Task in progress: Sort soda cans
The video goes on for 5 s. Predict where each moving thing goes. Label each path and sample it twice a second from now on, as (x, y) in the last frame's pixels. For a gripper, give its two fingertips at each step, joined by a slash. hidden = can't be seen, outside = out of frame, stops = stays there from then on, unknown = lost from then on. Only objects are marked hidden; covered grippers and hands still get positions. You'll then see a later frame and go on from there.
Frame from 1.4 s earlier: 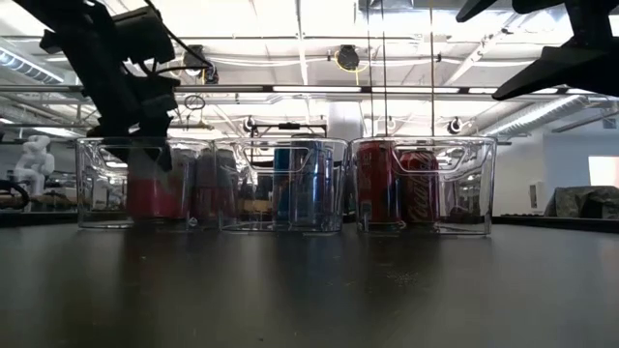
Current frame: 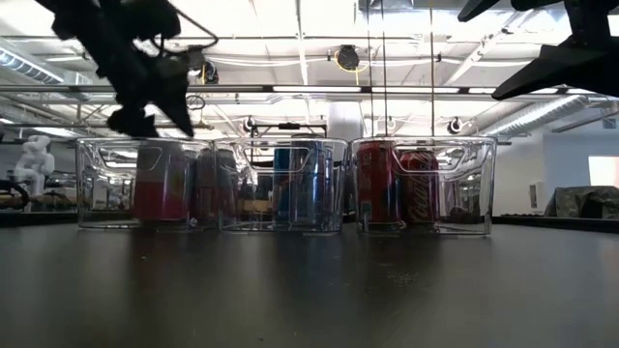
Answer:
robot's left gripper: (170, 153)/(194, 133) (161, 126)/(185, 101) (142, 79)/(163, 35) (111, 58)/outside (54, 35)/outside (5, 23)/outside outside outside outside outside (116, 63)/(149, 5)
robot's right gripper: (460, 26)/(494, 98) (460, 21)/(491, 95) (462, 21)/(490, 94) (480, 22)/(500, 98) (508, 20)/(516, 101) (526, 12)/(524, 97) (539, 5)/(533, 95) (536, 5)/(534, 95) (535, 5)/(534, 95) (540, 4)/(535, 95) outside/(583, 82)

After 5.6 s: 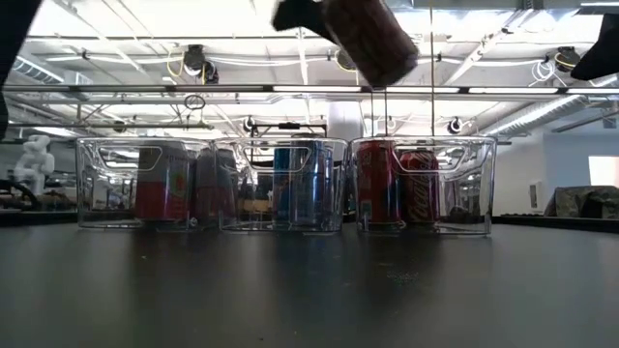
red Coca-Cola can: (368, 34) (385, 67) (402, 101) (412, 71) (405, 88) (387, 137) (378, 159) (380, 165) stops
robot's left gripper: (342, 38)/outside (378, 81)/(402, 50) (375, 94)/(400, 66) (379, 82)/(404, 49) (382, 37)/outside (361, 117)/(394, 86) (345, 141)/(384, 110) (357, 141)/(406, 100) (357, 124)/(410, 60) (312, 47)/outside outside
robot's right gripper: outside/(582, 76) outside/(559, 75) outside/(560, 76) outside/(563, 89) outside/(573, 93) outside/(596, 85) outside/(610, 81) outside/(610, 81) outside/(609, 81) outside/(574, 86) outside/(442, 3)

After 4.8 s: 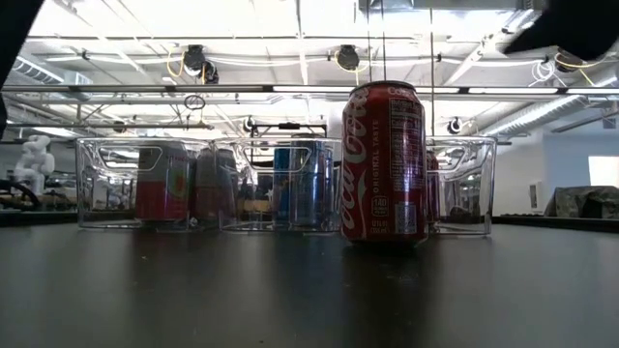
red Coca-Cola can: (384, 163) (384, 163) (384, 163) (384, 163) (392, 165) (383, 124) (374, 83) (410, 71) (439, 106) (435, 155) (429, 177)
robot's left gripper: outside outside (144, 44)/outside (127, 25)/outside (121, 27)/outside stops
robot's right gripper: outside/(497, 48) outside (364, 4)/(378, 56) (347, 90)/(376, 117) (380, 126)/(405, 144) (367, 133)/(390, 147) (364, 72)/(391, 106) outside/(411, 34) (424, 71)/(457, 81) (415, 142)/(448, 146) (407, 161)/(440, 163)

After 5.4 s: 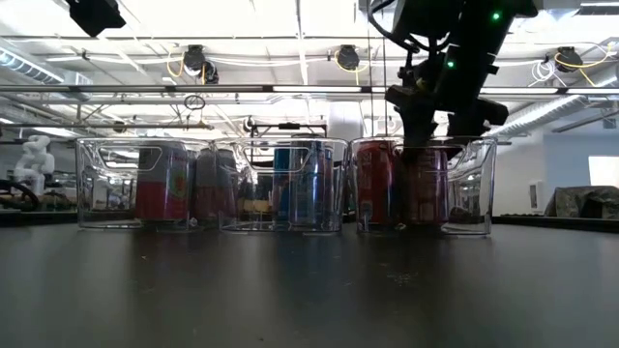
robot's left gripper: (122, 26)/outside (122, 26)/outside (124, 25)/outside (132, 55)/(109, 4) (105, 74)/(75, 28) (70, 51)/outside (1, 16)/outside outside outside outside outside
robot's right gripper: (406, 164)/(439, 164) (411, 165)/(436, 160) (409, 91)/(435, 112) outside/(371, 49) (322, 11)/(359, 85) (367, 82)/(403, 144) (417, 98)/(430, 159) (460, 100)/(462, 164) (476, 92)/(471, 161) stops

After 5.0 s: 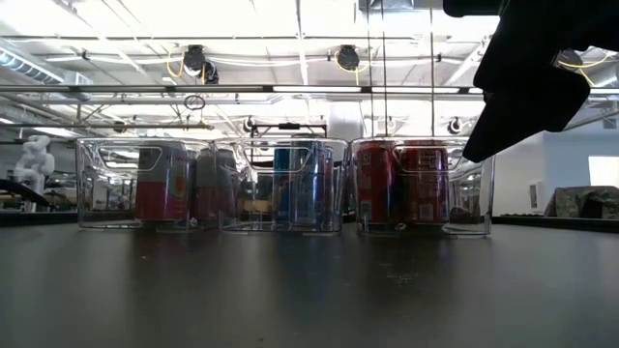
slim blue and silver can: hidden hidden hidden hidden (223, 59) (258, 132) (268, 175) (272, 179) (269, 184) stops
robot's left gripper: outside outside outside outside (217, 35)/(222, 9) (250, 124)/(255, 114) (267, 147)/(274, 140) (267, 147)/(274, 140) (267, 149)/(277, 141) (255, 117)/(266, 107) (193, 32)/(201, 1)
robot's right gripper: (479, 93)/(470, 161) (478, 93)/(470, 161) (478, 93)/(470, 160) (476, 94)/(467, 159) (426, 93)/(445, 152) (399, 100)/(435, 157) (398, 100)/(436, 158) (400, 100)/(437, 158) (401, 99)/(438, 158) (401, 98)/(436, 157) (417, 97)/(447, 160)

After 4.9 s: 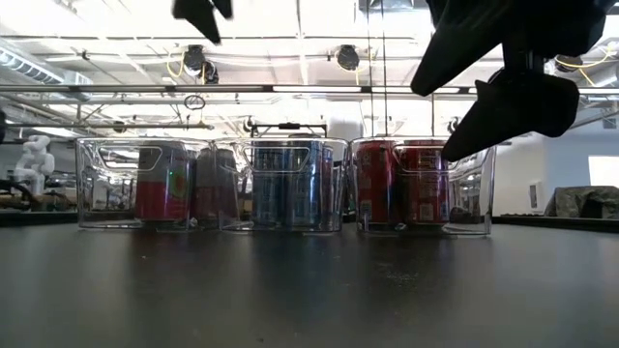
robot's left gripper: (214, 42)/(226, 16) (4, 20)/outside outside outside outside outside outside outside outside outside outside
robot's right gripper: (415, 98)/(445, 160) (447, 87)/(466, 158) (456, 82)/(472, 157) (456, 80)/(472, 156) (456, 81)/(472, 156) (456, 81)/(472, 156) (463, 79)/(477, 157) (471, 75)/(484, 157) stops

